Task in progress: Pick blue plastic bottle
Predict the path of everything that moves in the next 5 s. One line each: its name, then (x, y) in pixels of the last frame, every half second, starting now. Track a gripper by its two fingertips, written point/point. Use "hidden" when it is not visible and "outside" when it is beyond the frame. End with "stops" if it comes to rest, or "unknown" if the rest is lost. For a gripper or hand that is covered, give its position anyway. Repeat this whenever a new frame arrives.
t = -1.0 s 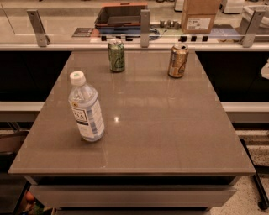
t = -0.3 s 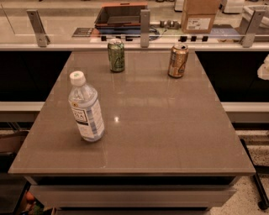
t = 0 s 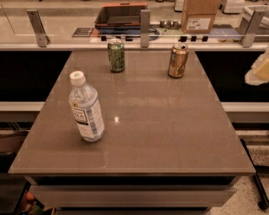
robot gripper: (248, 79)/(267, 9) (223, 96)/(243, 22) (199, 112)/(219, 41) (168, 118)/(187, 53) (140, 123)/(160, 62) (122, 128)/(142, 69) (107, 132)/(127, 73) (107, 130)/(127, 74) (106, 131)/(124, 79) (97, 137)/(115, 87) (83, 139)/(100, 92)

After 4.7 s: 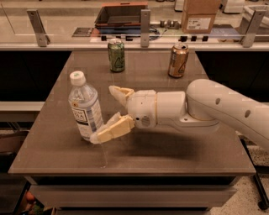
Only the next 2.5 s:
clear blue plastic bottle: (87, 108) (87, 108) (86, 108) (84, 109) (82, 110) (82, 103)
robot gripper: (93, 139)/(111, 89) (77, 138)/(94, 94) (72, 134)/(86, 98) (72, 127)/(83, 101) (71, 126)/(80, 102) (70, 120)/(80, 96)

